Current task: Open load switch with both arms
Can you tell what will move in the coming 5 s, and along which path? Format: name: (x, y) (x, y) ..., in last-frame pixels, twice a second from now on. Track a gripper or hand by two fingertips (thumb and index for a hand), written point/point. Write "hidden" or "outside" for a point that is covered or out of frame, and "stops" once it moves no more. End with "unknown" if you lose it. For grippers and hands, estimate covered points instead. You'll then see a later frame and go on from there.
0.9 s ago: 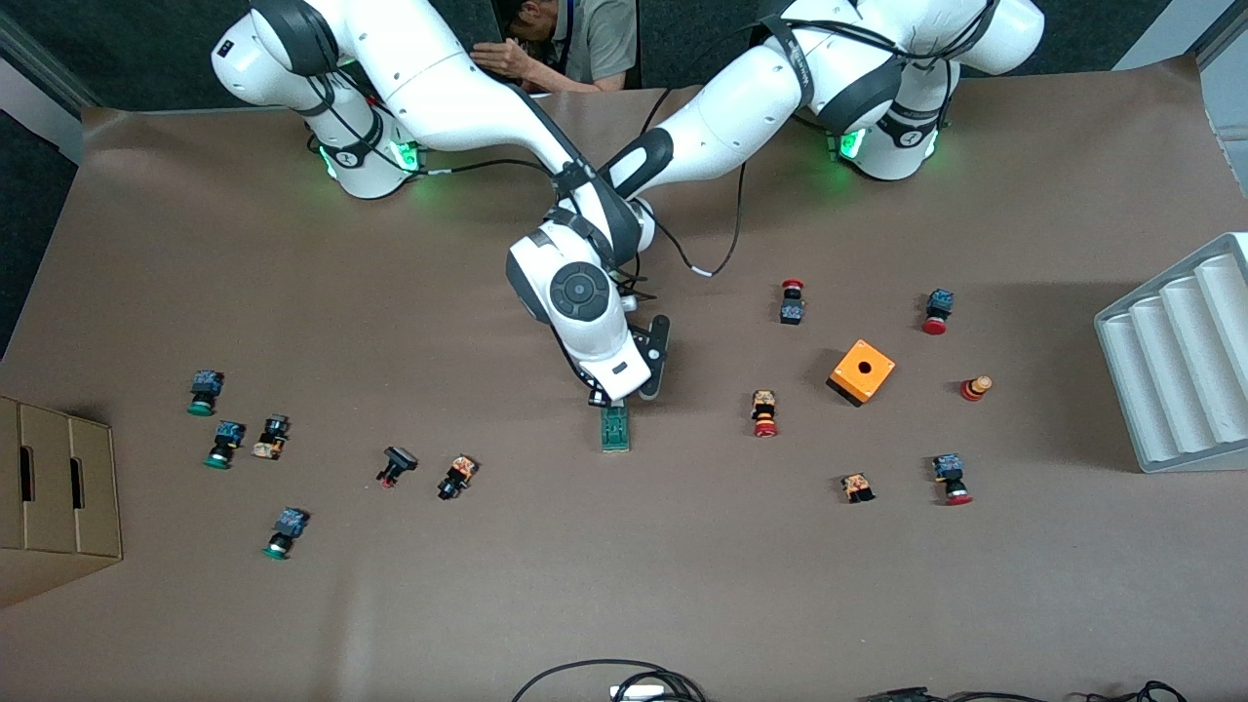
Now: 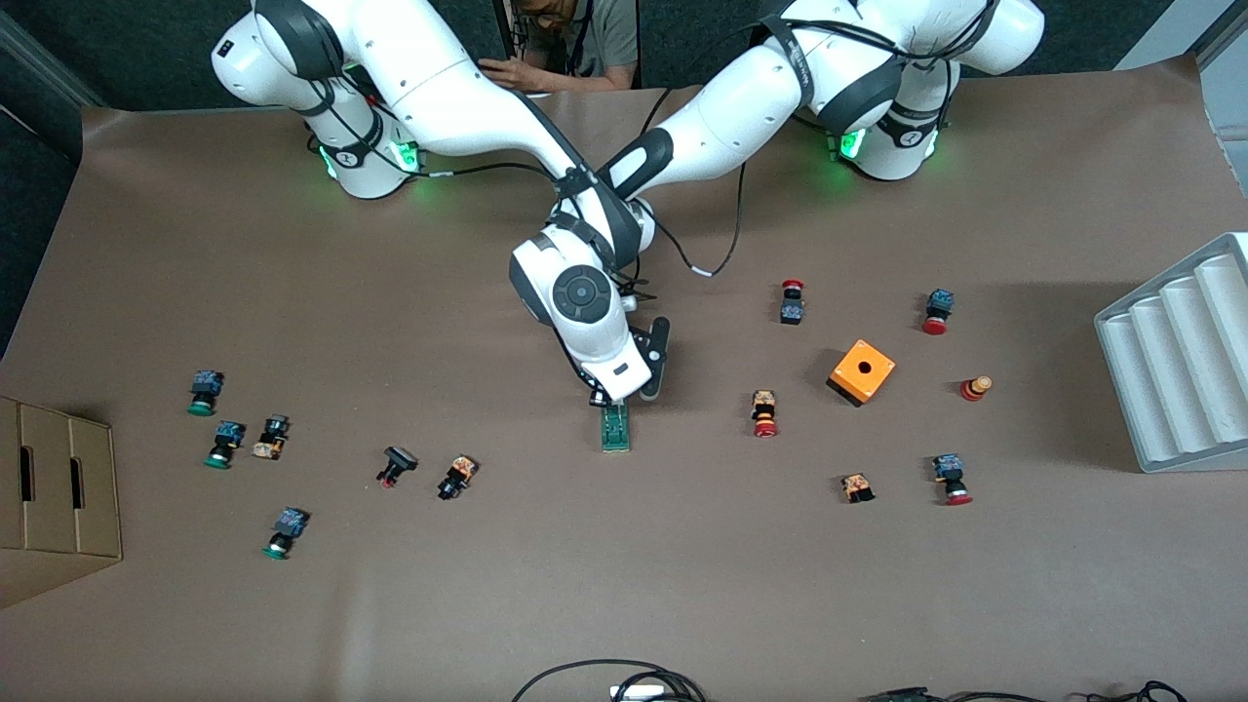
human hand: (501, 60)/(476, 64) outside outside (556, 66)/(540, 78) outside outside outside (39, 113)/(59, 125) (38, 111)/(59, 121) stops
robot's left gripper: (601, 403)/(627, 399) (601, 403)/(627, 399) (601, 403)/(627, 399) (601, 403)/(627, 399) (601, 403)/(627, 399) (601, 402)/(627, 398) (581, 383)/(629, 376) (582, 382)/(629, 375) (583, 380)/(631, 371) (584, 367)/(631, 356) (593, 363)/(639, 355)
robot's right gripper: (612, 395)/(617, 370) (612, 397)/(618, 371) (612, 406)/(622, 359) (601, 405)/(616, 355) (571, 399)/(598, 347) (543, 389)/(586, 343) (504, 368)/(560, 334) (461, 375)/(523, 355) (375, 380)/(439, 368) (298, 383)/(361, 378) (260, 373)/(324, 372)

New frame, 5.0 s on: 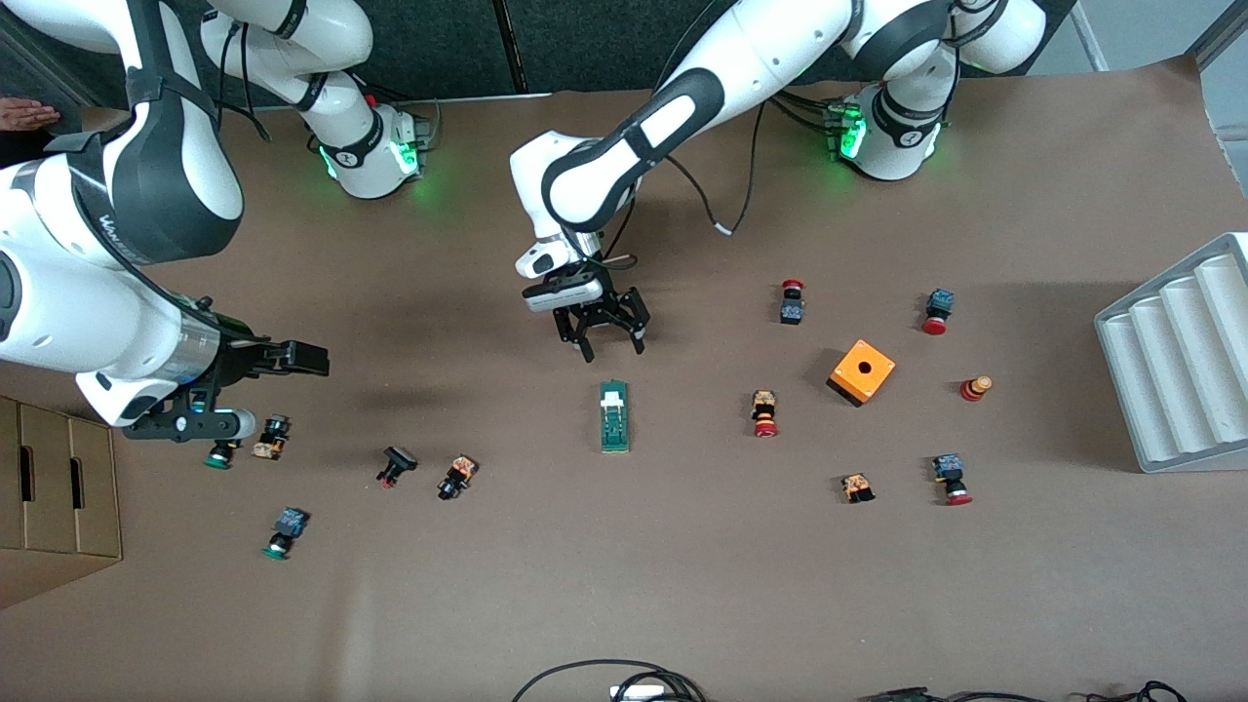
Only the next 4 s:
robot's left gripper: (594, 362)/(640, 354) (606, 349)/(654, 348) (628, 355)/(682, 364) (666, 360)/(727, 376) (725, 347)/(793, 366) (844, 348)/(921, 366) (943, 348)/(1025, 362) (1004, 331)/(1088, 344) (999, 299)/(1081, 312)
robot's right gripper: (261, 372)/(325, 370) (239, 375)/(307, 372) (198, 379)/(267, 377) (182, 384)/(252, 383) (142, 379)/(212, 382) (135, 349)/(205, 357) (155, 325)/(226, 326) (166, 328)/(237, 329) (172, 342)/(241, 344)

